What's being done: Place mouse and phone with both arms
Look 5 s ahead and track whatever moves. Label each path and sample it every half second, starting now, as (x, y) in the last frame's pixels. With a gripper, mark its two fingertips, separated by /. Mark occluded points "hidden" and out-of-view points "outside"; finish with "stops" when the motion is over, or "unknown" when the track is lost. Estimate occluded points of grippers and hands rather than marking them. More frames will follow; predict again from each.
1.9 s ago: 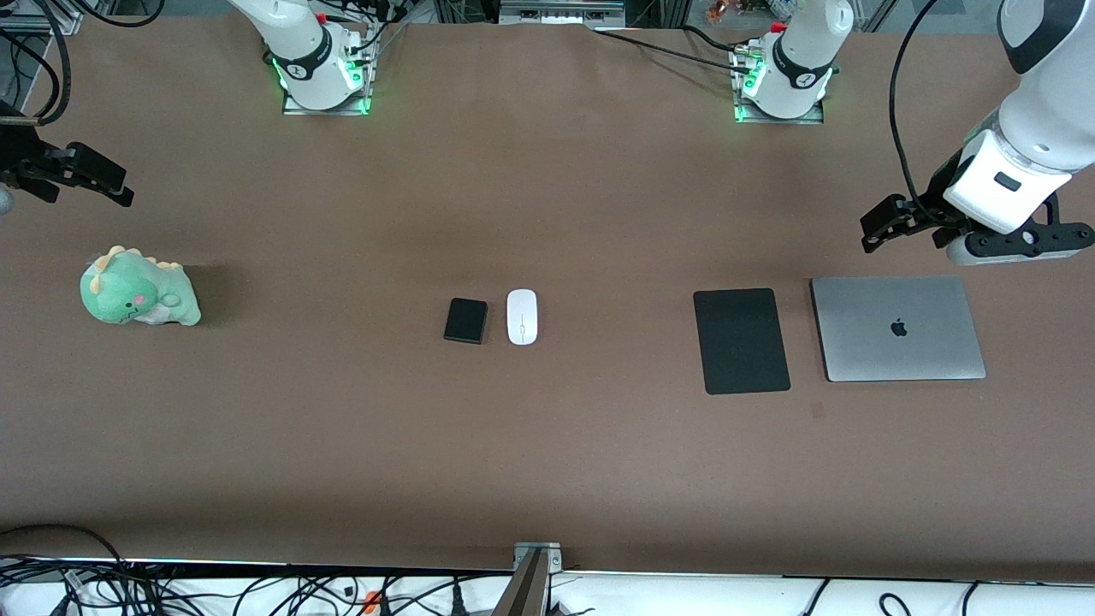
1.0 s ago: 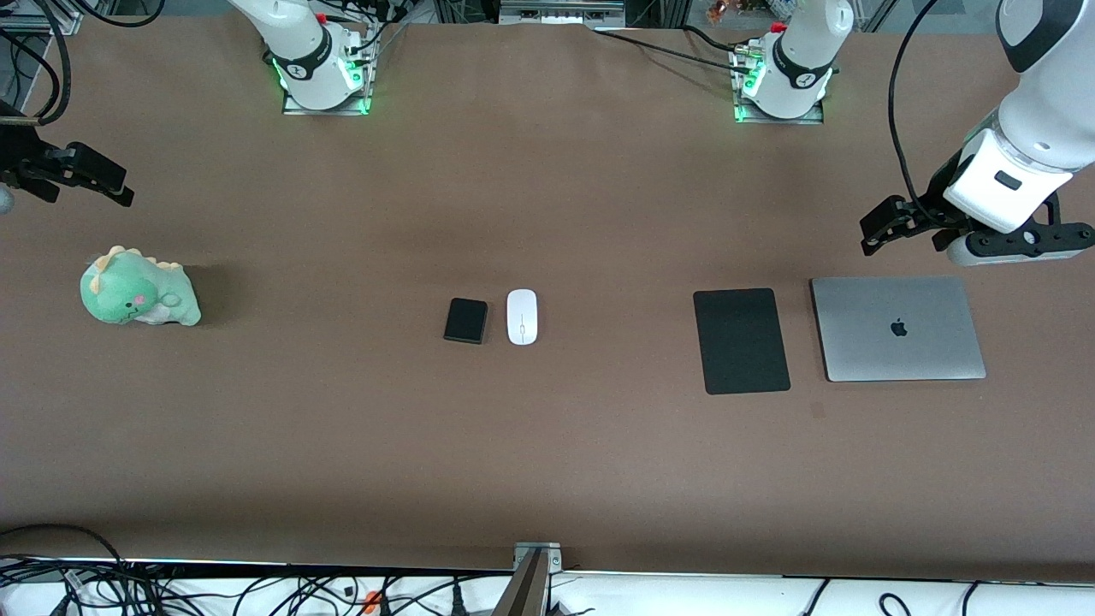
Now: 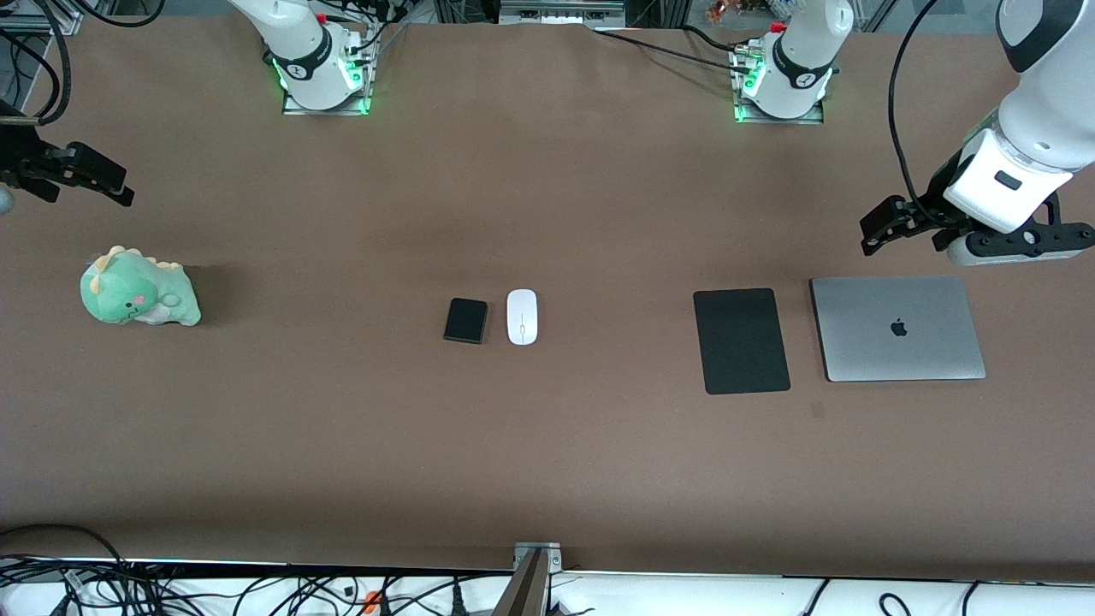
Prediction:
robot's left gripper: (867, 249)/(932, 244) (866, 248)/(931, 244) (864, 248)/(929, 244) (864, 248)/(929, 244) (864, 248)/(929, 244) (864, 248)/(929, 244) (864, 248)/(929, 244) (833, 237)/(900, 237) (761, 250)/(821, 256) (626, 270)/(679, 269) (526, 299)/(573, 294)
robot's right gripper: (62, 197)/(130, 201) (62, 197)/(130, 201) (62, 197)/(130, 200) (62, 197)/(130, 200) (62, 197)/(130, 200) (62, 197)/(130, 200) (63, 196)/(130, 200) (64, 196)/(131, 199) (116, 213)/(178, 217) (183, 232)/(241, 242) (195, 232)/(249, 245)

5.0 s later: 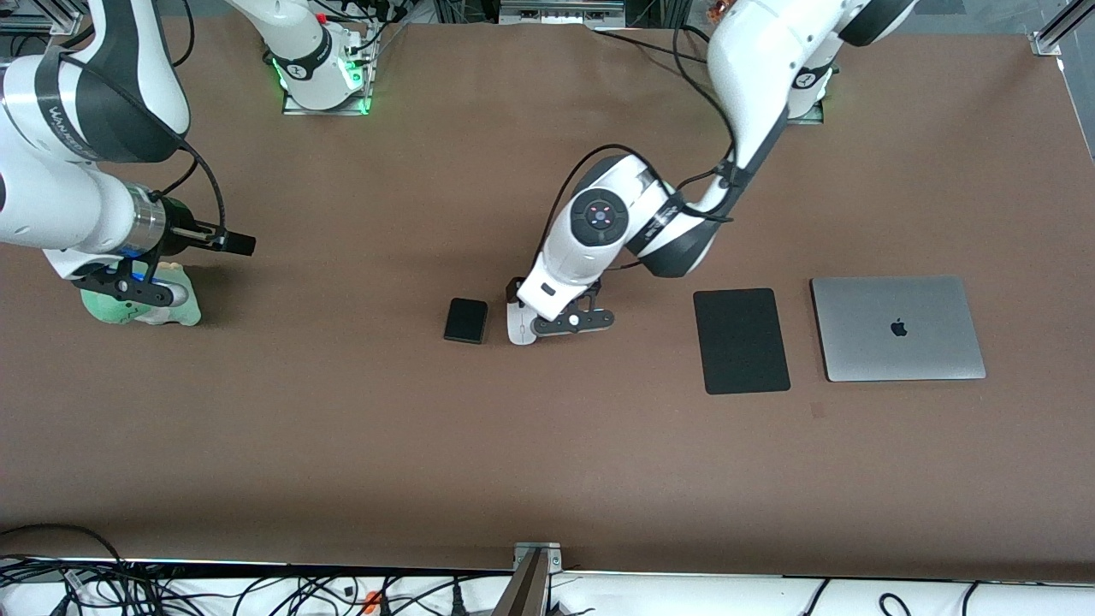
white computer mouse: (522, 317) (522, 317) (522, 317) (534, 335) hidden hidden (742, 332) (750, 331) stops
robot's left gripper: (523, 301)/(570, 296) (501, 305)/(545, 303) (497, 310)/(541, 309) (510, 318)/(538, 319) (567, 361)/(597, 363) (660, 363)/(691, 364) (733, 329)/(762, 328) (739, 328)/(767, 328) (732, 335)/(771, 336) (748, 348)/(795, 347) (807, 312)/(863, 310)
robot's right gripper: (196, 232)/(250, 245) (204, 231)/(259, 245) (204, 231)/(259, 245) (205, 231)/(260, 245) (207, 231)/(262, 245) (255, 251)/(307, 260) (355, 284)/(403, 294) (409, 306)/(456, 314) (437, 314)/(482, 320) (445, 320)/(489, 324) (444, 321)/(487, 325)

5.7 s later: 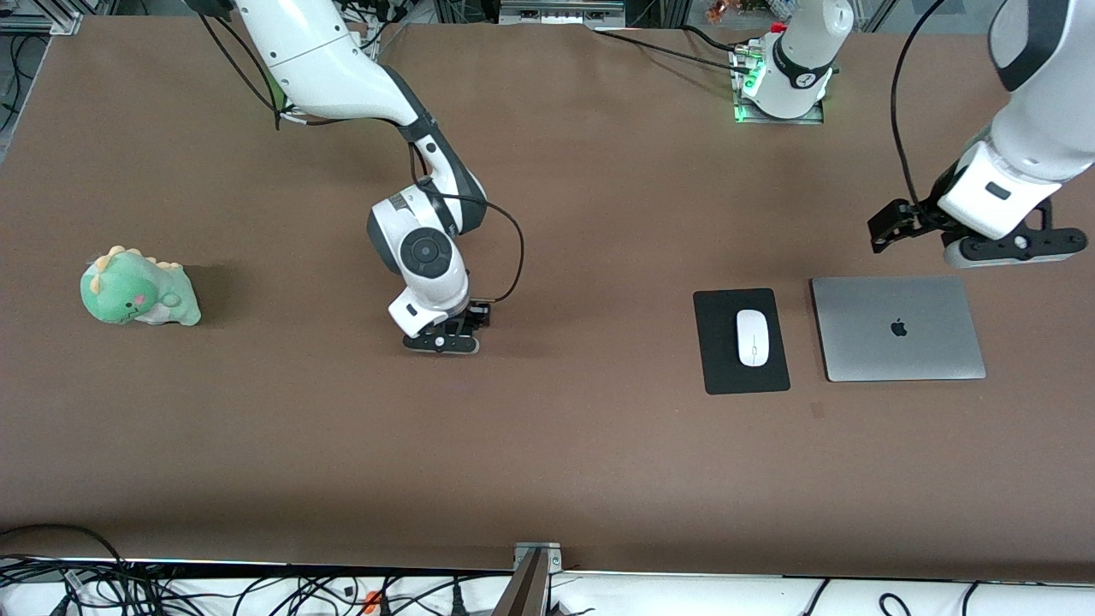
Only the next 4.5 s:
small black phone: (465, 320) (363, 325) (270, 328) (244, 315) stops
robot's left gripper: (875, 247)/(940, 242) (900, 236)/(969, 229) (911, 239)/(982, 232) (906, 233)/(976, 227) stops
robot's right gripper: (438, 322)/(474, 325) (350, 338)/(389, 332) (246, 331)/(285, 326) (228, 318)/(263, 317) (226, 319)/(268, 318) (216, 320)/(260, 319) (178, 301)/(226, 298) (124, 244)/(179, 242) (75, 177)/(140, 175) (54, 157)/(122, 155)

